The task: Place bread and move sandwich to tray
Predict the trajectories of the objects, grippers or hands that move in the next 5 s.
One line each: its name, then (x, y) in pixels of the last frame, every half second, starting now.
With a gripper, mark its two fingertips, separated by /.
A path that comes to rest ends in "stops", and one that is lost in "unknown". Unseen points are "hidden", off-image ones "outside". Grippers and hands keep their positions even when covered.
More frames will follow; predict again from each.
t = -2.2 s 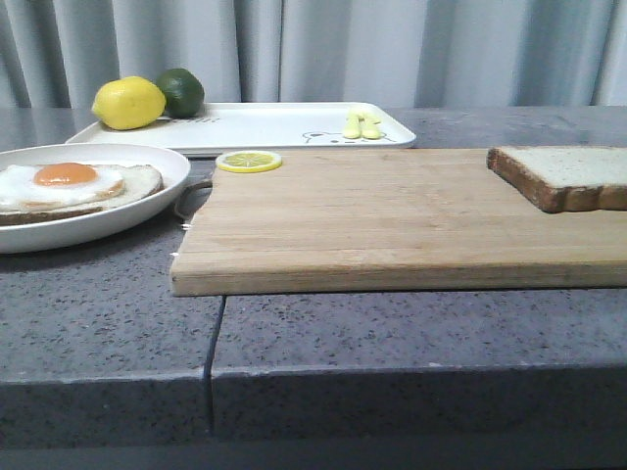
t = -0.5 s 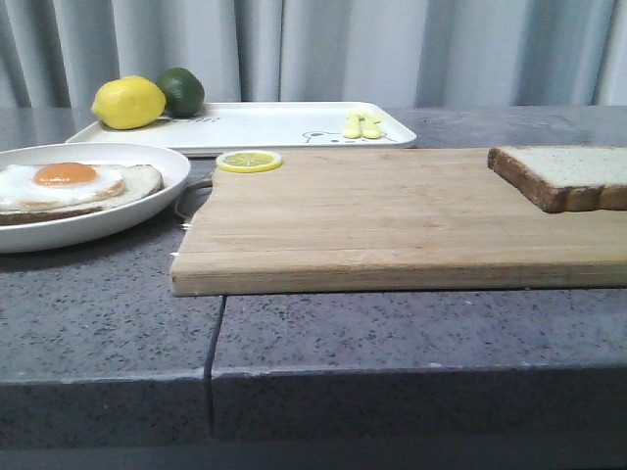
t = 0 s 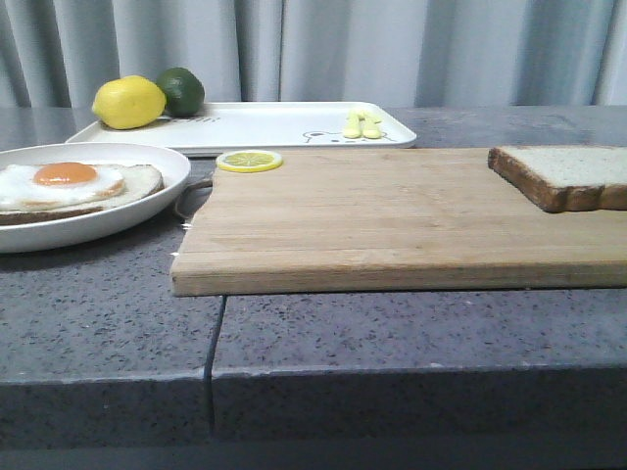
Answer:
bread slice: (574, 177) (574, 177) (574, 177) (571, 177) (564, 175) (474, 121) (328, 35) (145, 18) (89, 109) (68, 148) (74, 150)
robot's right gripper: outside outside outside outside outside outside outside outside (147, 88)/(155, 99) (145, 124)/(153, 134) (136, 111)/(168, 148)

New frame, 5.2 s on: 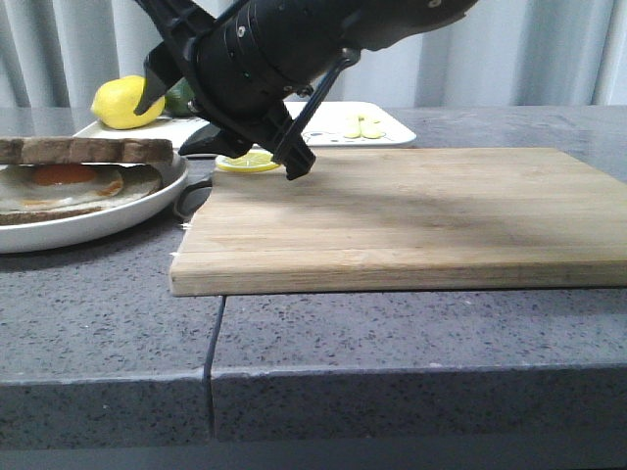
robot's right gripper: (142, 112)/(176, 150) outside outside outside outside stops

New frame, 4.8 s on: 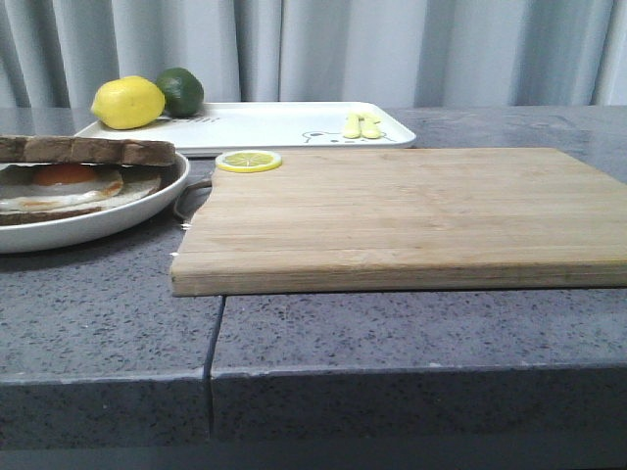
bread slice: (79, 152) (79, 152) (79, 152) (77, 152) (78, 153) (83, 111) (102, 70) (130, 30) (198, 27) (228, 58) (246, 86)
round white plate: (65, 198) (65, 198) (65, 198) (63, 198) (63, 198) (67, 157) (87, 114) (117, 70) (185, 63) (218, 89) (238, 115)
fried egg: (58, 186) (58, 186) (58, 186) (56, 187) (56, 187) (59, 145) (82, 103) (119, 60) (187, 52) (219, 78) (238, 106)
bread slice: (70, 199) (70, 199) (70, 199) (68, 200) (68, 200) (71, 159) (91, 117) (122, 72) (190, 64) (221, 89) (241, 116)
robot's left gripper: outside outside outside outside outside outside outside (4, 63)/(6, 62) (109, 64)/(110, 63) (154, 94)/(155, 93) (176, 122)/(177, 121)

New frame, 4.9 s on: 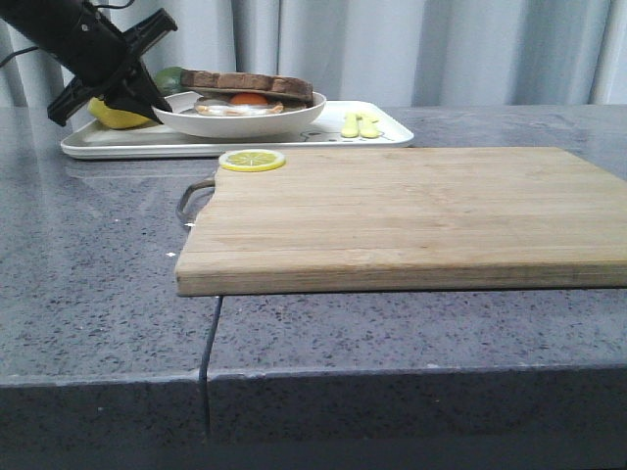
robot's left gripper: (177, 121)/(178, 120) (174, 119)/(175, 118) (171, 121)/(172, 120) (174, 134)/(175, 134) (174, 134)/(175, 133) (171, 135)/(181, 127) (162, 138)/(178, 124) (155, 138)/(172, 124) (141, 36)/(159, 21) outside outside

